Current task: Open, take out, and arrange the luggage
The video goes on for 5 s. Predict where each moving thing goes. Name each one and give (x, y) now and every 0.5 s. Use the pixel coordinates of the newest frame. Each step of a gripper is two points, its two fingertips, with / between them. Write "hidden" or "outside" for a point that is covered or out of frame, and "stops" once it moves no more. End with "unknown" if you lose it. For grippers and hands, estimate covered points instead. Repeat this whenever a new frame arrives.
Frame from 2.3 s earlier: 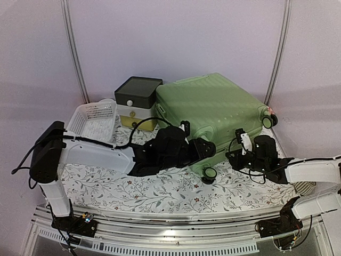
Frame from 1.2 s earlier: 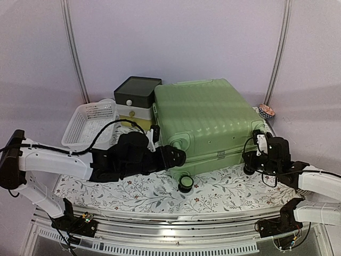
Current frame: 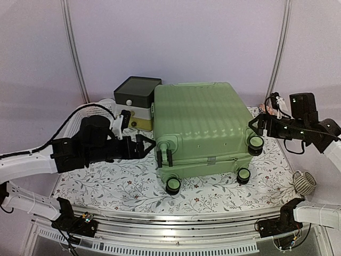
green hard-shell suitcase: (202, 130) (202, 130) (206, 128) (209, 123) (209, 123) (209, 123) (209, 123) (209, 123) (209, 123) (207, 124) (205, 125)
robot's left gripper: (139, 145)/(156, 144) (150, 129)/(167, 127) (162, 120)/(179, 119) (166, 112)/(181, 111) (145, 111)/(160, 112) (149, 133)/(162, 137) (152, 143)/(169, 147) (156, 140)/(175, 144) (164, 134)/(175, 137) (161, 128)/(171, 131) (155, 130)/(166, 133)
robot's right gripper: (249, 124)/(267, 127) (245, 134)/(262, 136) (242, 148)/(257, 149) (242, 148)/(257, 150) (254, 125)/(274, 128) (235, 131)/(250, 131) (241, 132)/(259, 133) (248, 137)/(269, 140) (245, 140)/(266, 143) (244, 140)/(264, 143) (242, 139)/(262, 142)

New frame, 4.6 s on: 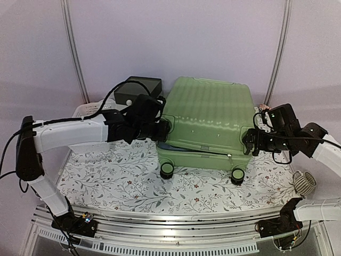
green hard-shell suitcase: (206, 124) (204, 125) (199, 128) (194, 130) (190, 131) stops
robot's left gripper: (159, 127)/(169, 130) (154, 130)/(165, 133) (144, 134)/(155, 136) (133, 133)/(143, 134) (113, 132)/(132, 130) (105, 128)/(122, 123) (106, 122)/(120, 114) (115, 124)/(127, 116) (120, 145)/(130, 137) (127, 152)/(136, 144) (130, 152)/(140, 144)
robot's right gripper: (243, 140)/(264, 143) (241, 140)/(261, 143) (238, 138)/(256, 139) (238, 134)/(256, 136) (238, 119)/(253, 125) (237, 109)/(253, 117) (237, 96)/(252, 106) (233, 94)/(247, 103) (229, 89)/(242, 98) (227, 89)/(238, 94) (238, 100)/(248, 104)

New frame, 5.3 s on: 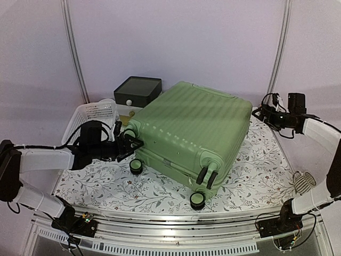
green hard-shell suitcase: (191, 135) (203, 131) (211, 128) (214, 127) stops
robot's left gripper: (134, 151)/(143, 144) (147, 140)/(157, 133) (160, 129)/(170, 122) (156, 140)/(171, 140) (174, 158)/(188, 166) (183, 157)/(193, 164) (191, 164)/(196, 168) (192, 167)/(198, 171) (197, 164)/(201, 168) (201, 167)/(201, 167) (200, 170)/(200, 170)
robot's right gripper: (253, 113)/(264, 120) (258, 118)/(269, 127) (255, 126)/(265, 134) (252, 135)/(260, 143) (245, 147)/(250, 153) (234, 154)/(237, 158) (232, 155)/(235, 159) (231, 156)/(235, 159) (231, 156)/(235, 159) (231, 156)/(235, 160) (230, 160)/(233, 163)

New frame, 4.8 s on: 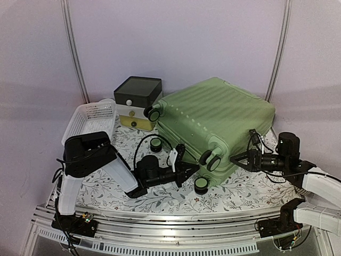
robot's left gripper: (199, 168)/(199, 168) (209, 178)/(209, 178) (214, 181)/(214, 181) (214, 183)/(214, 183) (214, 185)/(214, 185) (214, 185)/(214, 185) (221, 205)/(220, 210) (207, 196)/(207, 201) (197, 183)/(198, 185) (200, 181)/(200, 181) (201, 179)/(201, 179)
robot's right gripper: (231, 160)/(234, 162) (228, 161)/(230, 163) (227, 161)/(229, 163) (232, 167)/(236, 166) (233, 171)/(237, 169) (227, 179)/(228, 174) (221, 185)/(223, 180) (217, 188)/(220, 183) (213, 191)/(217, 187) (211, 188)/(214, 184) (212, 184)/(213, 183)

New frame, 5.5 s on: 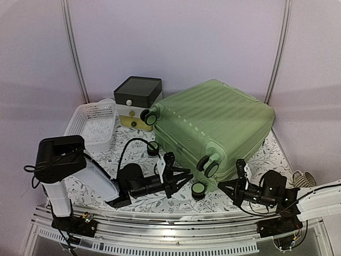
robot's left gripper: (190, 171)/(192, 175) (190, 165)/(195, 173) (203, 178)/(204, 181) (210, 181)/(211, 182) (216, 184)/(216, 184) (217, 185)/(217, 185) (217, 185)/(217, 186) (217, 185)/(217, 186) (216, 185)/(217, 186) (209, 186)/(209, 186) (195, 168)/(201, 181)
robot's right gripper: (219, 184)/(219, 184) (225, 180)/(225, 180) (227, 179)/(227, 179) (225, 184)/(225, 184) (220, 189)/(220, 188) (220, 189)/(220, 188) (219, 188)/(221, 185) (216, 189)/(219, 185) (216, 186)/(217, 185) (219, 186)/(220, 186) (223, 185)/(223, 185)

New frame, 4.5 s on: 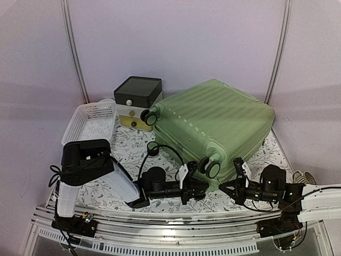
robot's left gripper: (208, 185)/(209, 186) (195, 167)/(202, 182) (198, 156)/(217, 177) (203, 152)/(218, 166) (208, 158)/(217, 165) (207, 158)/(216, 163) (203, 157)/(212, 162) (178, 123)/(192, 128) (137, 105)/(150, 106) (137, 109)/(150, 116) (144, 109)/(154, 115)
robot's right gripper: (220, 186)/(220, 186) (223, 185)/(223, 185) (222, 184)/(222, 184) (224, 183)/(225, 183) (226, 182)/(226, 181) (241, 173)/(241, 173) (242, 166)/(248, 167) (237, 143)/(253, 145) (227, 133)/(251, 137) (221, 135)/(244, 137) (221, 137)/(244, 141)

